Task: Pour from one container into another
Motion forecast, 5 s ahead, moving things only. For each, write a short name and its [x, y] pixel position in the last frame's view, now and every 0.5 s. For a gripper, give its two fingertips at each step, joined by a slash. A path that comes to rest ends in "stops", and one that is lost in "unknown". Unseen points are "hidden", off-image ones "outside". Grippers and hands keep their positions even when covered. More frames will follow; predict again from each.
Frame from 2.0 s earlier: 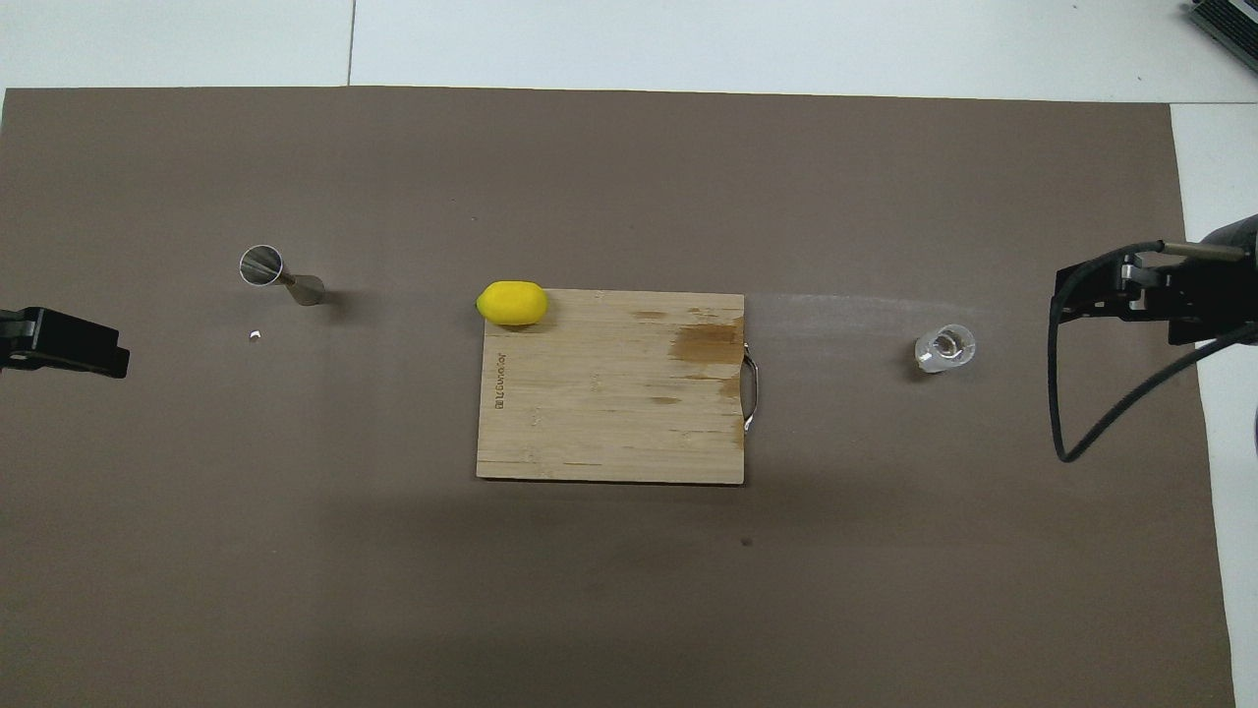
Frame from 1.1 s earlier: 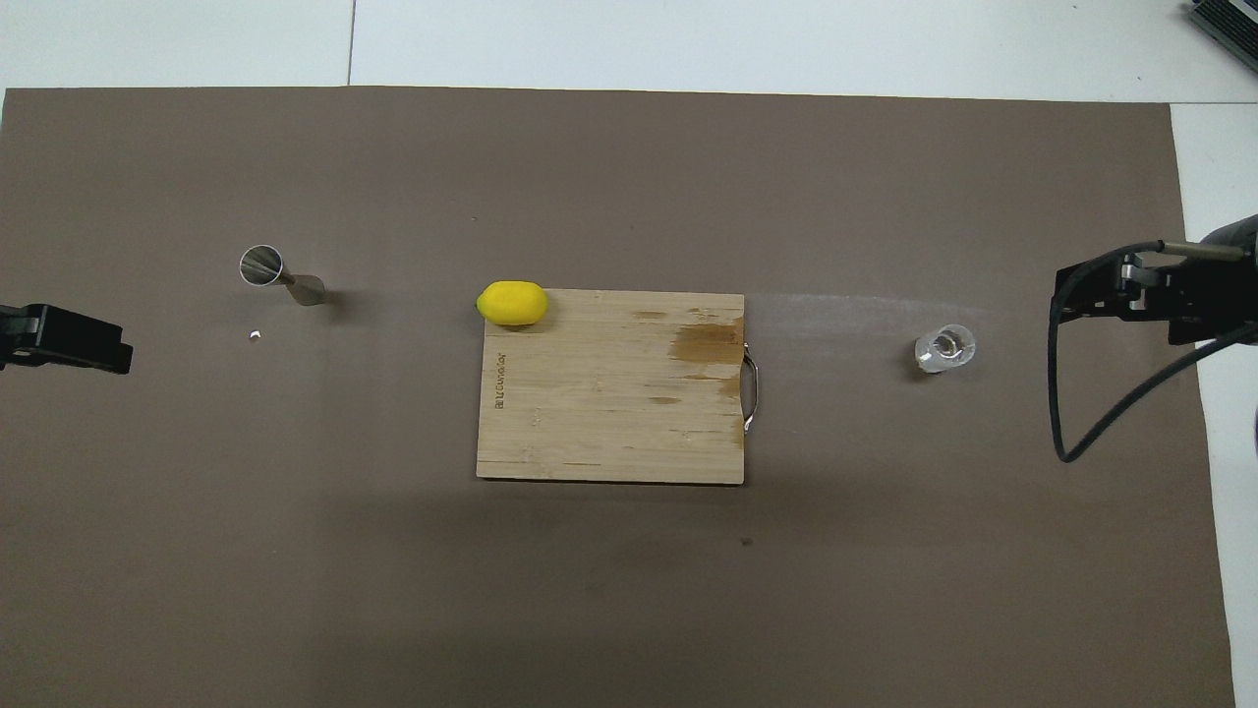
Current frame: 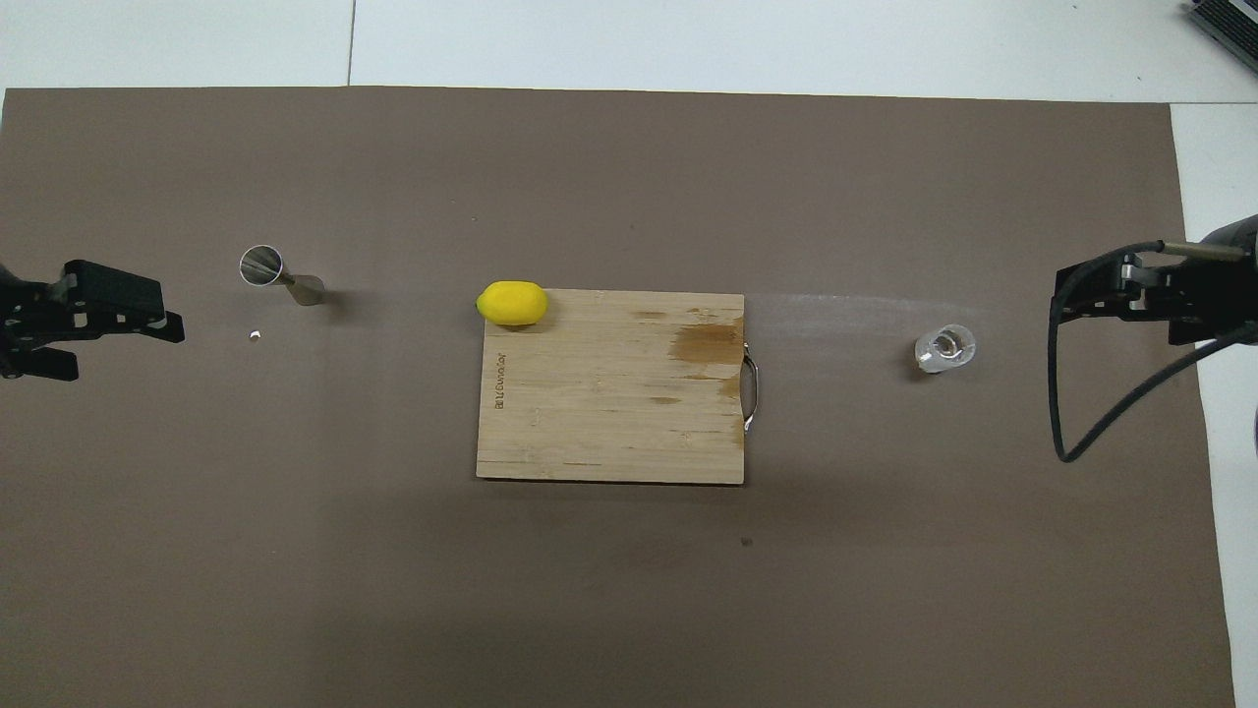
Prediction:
steel jigger: [279, 273] [279, 273] [279, 273] [279, 273] [279, 273] [279, 273] [279, 273] [279, 274] [282, 275] [324, 265] [443, 246]
robot's left gripper: [170, 327]/[71, 365] [208, 261]/[176, 351] [203, 214]/[228, 295] [215, 253]/[241, 316] [233, 244]/[260, 305] [245, 241]/[271, 306] [252, 248]/[276, 310] [255, 243]/[281, 303] [267, 252]/[284, 289] [297, 231]/[310, 268] [467, 223]/[475, 266]

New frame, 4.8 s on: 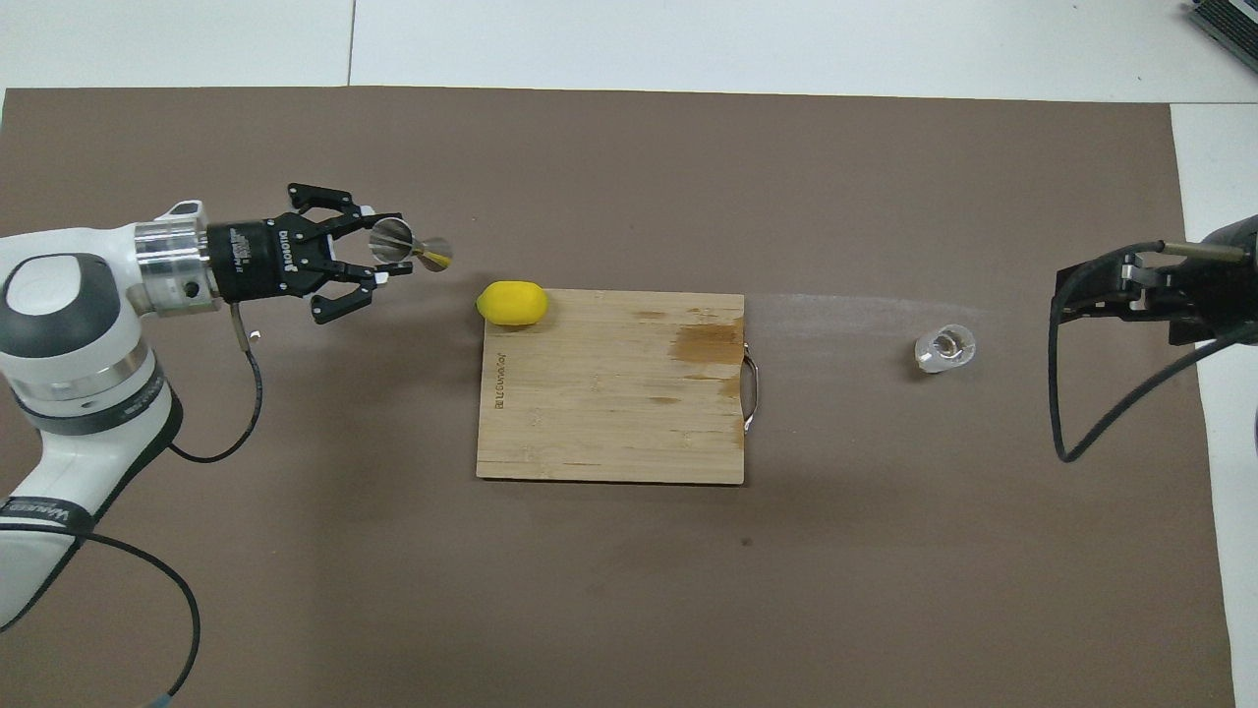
steel jigger: [407, 244] [506, 251] [638, 309] [697, 344] [698, 358] stops
robot's left gripper: [397, 218]/[406, 260] [578, 231]/[588, 274] [676, 282]/[689, 323] [695, 324]/[709, 363] [700, 337]/[715, 376] [699, 337]/[714, 375] [676, 313]/[705, 384] [628, 264]/[643, 347] [414, 216]/[416, 304] [271, 204]/[258, 292] [228, 256]/[154, 311]
robot's right gripper: [1172, 330]/[1059, 310] [1172, 330]/[1060, 310] [1174, 330]/[1062, 310] [1176, 333]/[1066, 300] [1133, 330]/[1050, 267] [1091, 306]/[1043, 229] [1042, 318]/[1010, 247] [1020, 338]/[990, 272] [986, 357]/[960, 294] [966, 377]/[941, 315] [961, 379]/[936, 318]

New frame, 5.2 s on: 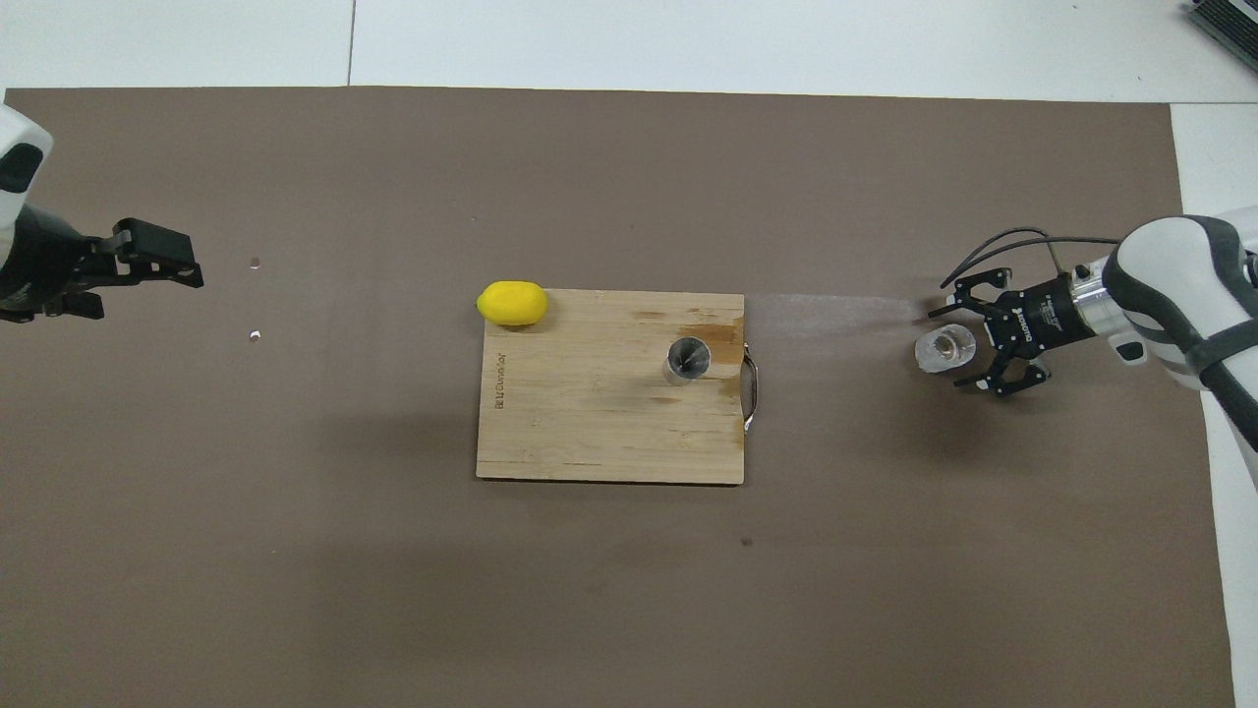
clear shot glass: [943, 348] [943, 348] [943, 346] [936, 336] [883, 309] [822, 300] [784, 305] [752, 319] [727, 331] stops
robot's left gripper: [193, 272]/[102, 304] [148, 327]/[35, 331] [145, 342]/[32, 345] stops
robot's right gripper: [957, 379]/[933, 318] [949, 379]/[928, 323] [936, 366]/[925, 332] [937, 357]/[927, 322] [880, 334]/[872, 296] [808, 325]/[801, 286] [769, 338]/[757, 298] [756, 341]/[741, 303] [739, 351]/[719, 314] stops

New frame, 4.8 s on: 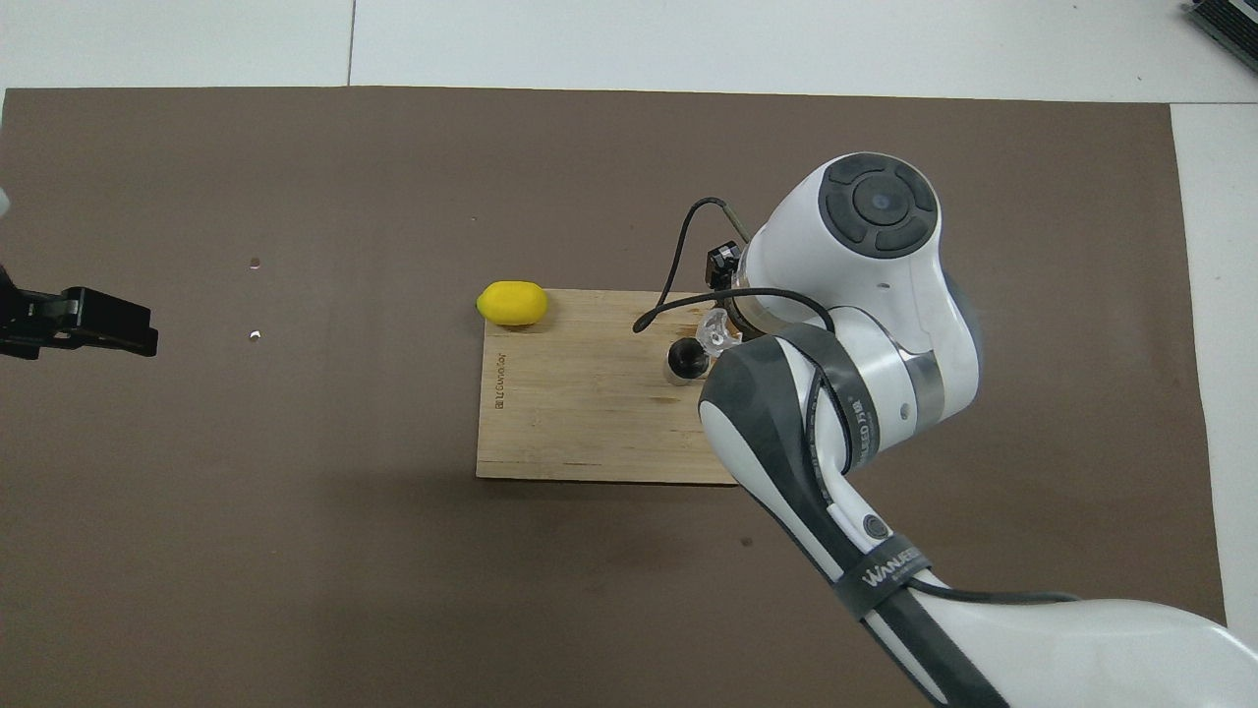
clear shot glass: [719, 330] [718, 339] [717, 342] [717, 342] [719, 341] [721, 338] [723, 332] [768, 314] [824, 316] [863, 333] [894, 344]
robot's right gripper: [739, 350]/[717, 314] [744, 347]/[721, 312] [745, 347]/[720, 313] [746, 346]/[722, 312] [747, 346]/[722, 312] [747, 346]/[724, 311] [750, 345]/[729, 309] [779, 333]/[764, 295] [812, 343]/[803, 305] [869, 355]/[864, 319] [915, 367]/[911, 332]

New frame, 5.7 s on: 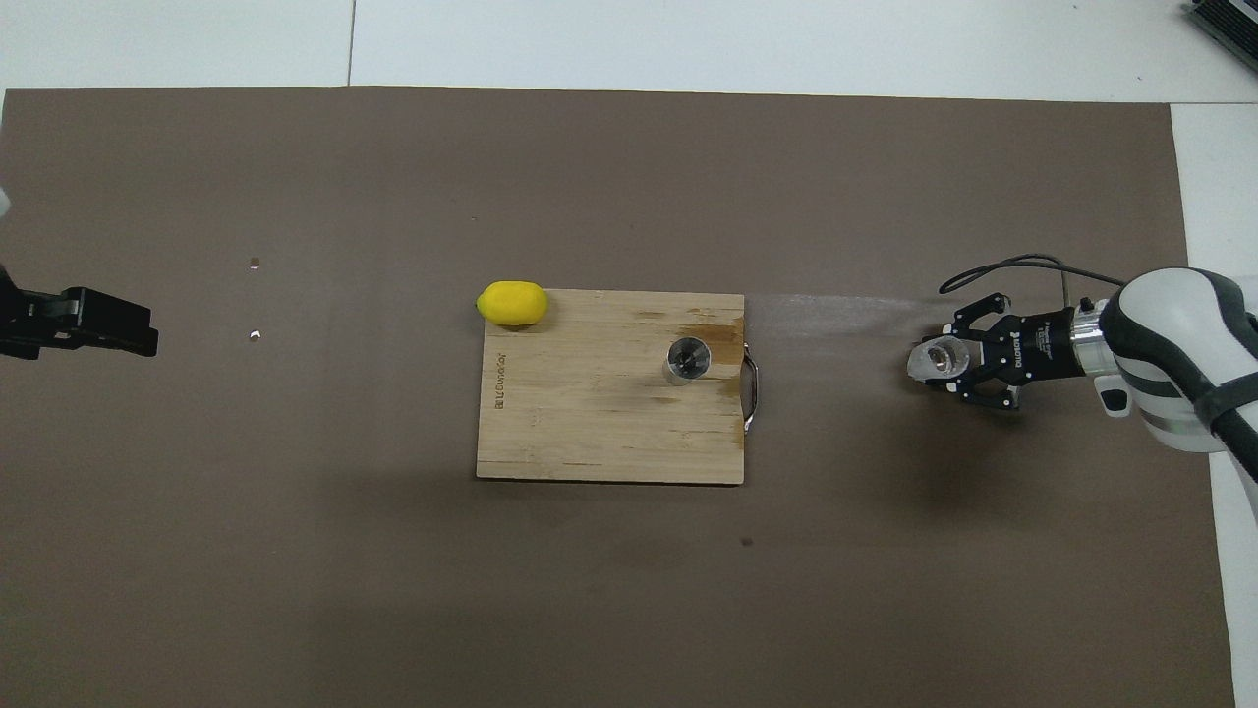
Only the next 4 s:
robot's right gripper: [932, 382]/[928, 341] [1006, 414]/[992, 349] [1041, 409]/[999, 355] [1047, 378]/[985, 347] [1019, 357]/[943, 340] [1122, 331]/[1021, 312] [1113, 342]/[1007, 321] [1125, 347]/[1021, 338] [1129, 347]/[1024, 339]

